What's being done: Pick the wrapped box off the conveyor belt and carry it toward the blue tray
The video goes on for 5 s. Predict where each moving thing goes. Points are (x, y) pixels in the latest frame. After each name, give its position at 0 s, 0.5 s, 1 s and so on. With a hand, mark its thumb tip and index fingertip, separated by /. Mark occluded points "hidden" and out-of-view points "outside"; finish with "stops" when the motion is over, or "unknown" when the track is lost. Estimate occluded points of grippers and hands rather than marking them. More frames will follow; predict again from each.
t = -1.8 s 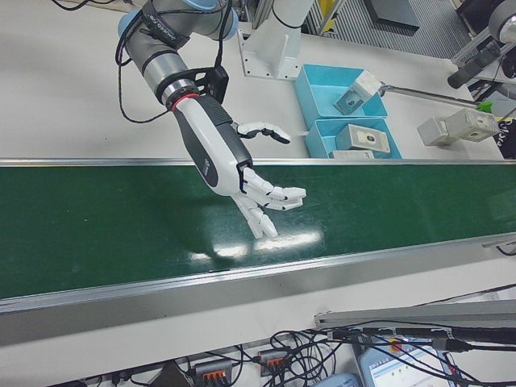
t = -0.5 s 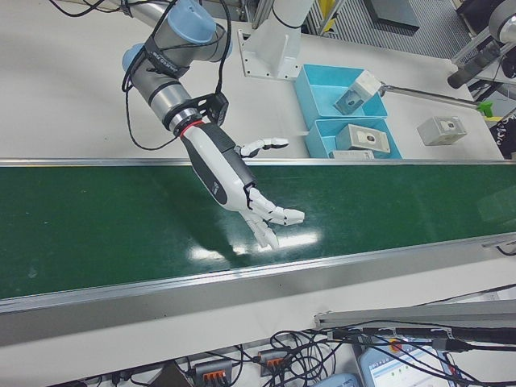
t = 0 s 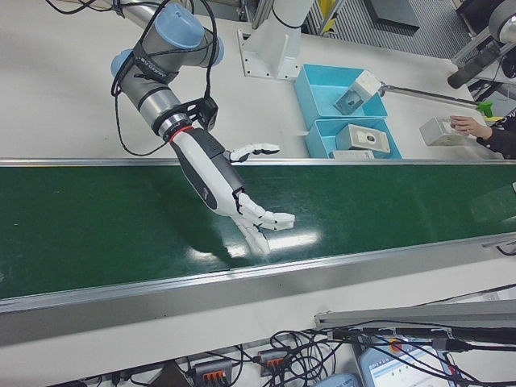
large plastic-wrapped white box: (514, 188) (514, 189) (514, 191) (514, 191) (514, 189) (512, 189) (508, 188) (504, 188) (499, 188) (495, 188) (490, 188)
small white box: (352, 157) (352, 157) (352, 157) (352, 157) (352, 157) (352, 157) (352, 156) (370, 137) (394, 112) (424, 104) (455, 112)
metal reacher with green handle: (430, 96) (430, 96) (430, 96) (439, 102) (454, 111) (463, 122) (446, 135) (454, 126) (469, 108) (488, 102) (503, 104)
white five-fingered robot hand: (279, 148)/(294, 217) (274, 148)/(289, 217) (270, 148)/(283, 218) (267, 147)/(280, 217) (267, 146)/(280, 217) (267, 147)/(279, 214) (266, 156)/(278, 205) (263, 165)/(274, 196) (259, 175)/(269, 188) (259, 174)/(265, 182) (262, 167)/(263, 179)
human hand: (458, 131)/(450, 117) (475, 125)/(470, 113) (493, 118)/(490, 110) (500, 116)/(499, 109) (501, 117)/(500, 110) (502, 119)/(502, 110) outside outside outside outside outside

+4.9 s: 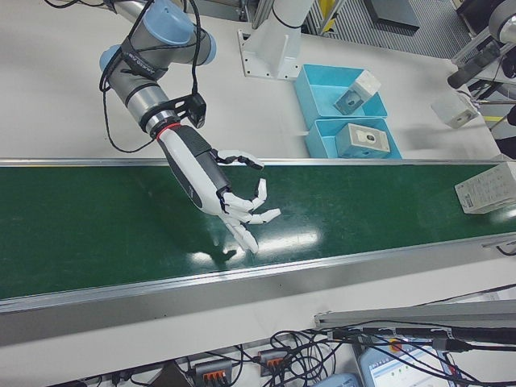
large plastic-wrapped white box: (491, 188) (486, 188) (482, 189) (475, 189) (468, 189) (460, 189) (453, 189) (445, 190) (435, 190) (427, 190) (418, 191)
small white box: (455, 109) (454, 130) (453, 150) (452, 155) stops
white box with printed socket: (363, 142) (363, 142) (363, 142) (362, 144) (381, 145) (415, 146) (450, 146) (458, 146) stops
narrow white printed box: (357, 92) (357, 92) (357, 92) (357, 92) (357, 92) (357, 92) (357, 92) (389, 87) (430, 80) (452, 87) (456, 105)
metal reacher with green handle: (506, 103) (483, 110) (460, 117) (450, 122) (448, 116) (450, 103) (451, 89) (465, 83) (484, 80) (477, 80) (450, 82)
white five-fingered robot hand: (263, 166)/(263, 179) (259, 171)/(266, 181) (256, 176)/(269, 183) (253, 141)/(270, 202) (253, 128)/(270, 213) (256, 137)/(271, 214) (258, 147)/(272, 215) stops

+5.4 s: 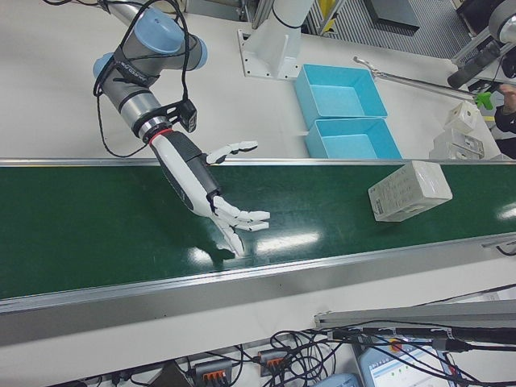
large plastic-wrapped white box: (410, 191) (402, 191) (391, 192) (380, 192) (369, 193) (358, 193) (347, 193) (340, 191) (338, 184) (347, 158) (356, 132)
white five-fingered robot hand: (257, 144)/(269, 214) (261, 153)/(272, 213) (279, 155)/(293, 214) (296, 157)/(314, 215) (307, 158)/(327, 216) (312, 158)/(335, 216) (318, 159)/(343, 217) (323, 160)/(351, 215) (328, 156)/(360, 207) (329, 131)/(366, 177) (331, 106)/(373, 147)

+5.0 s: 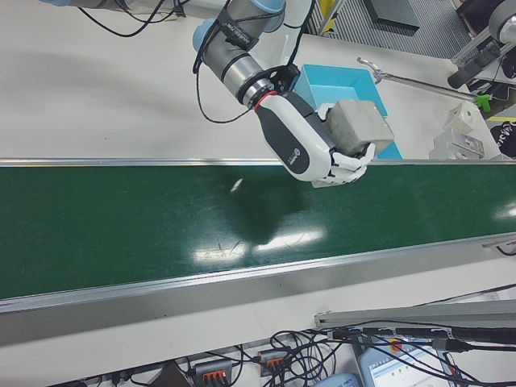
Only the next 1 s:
large plastic-wrapped white box: (356, 131) (377, 121) (394, 113)
white five-fingered robot hand: (331, 105)/(373, 145) (358, 98)/(391, 134) (379, 93)/(406, 126)

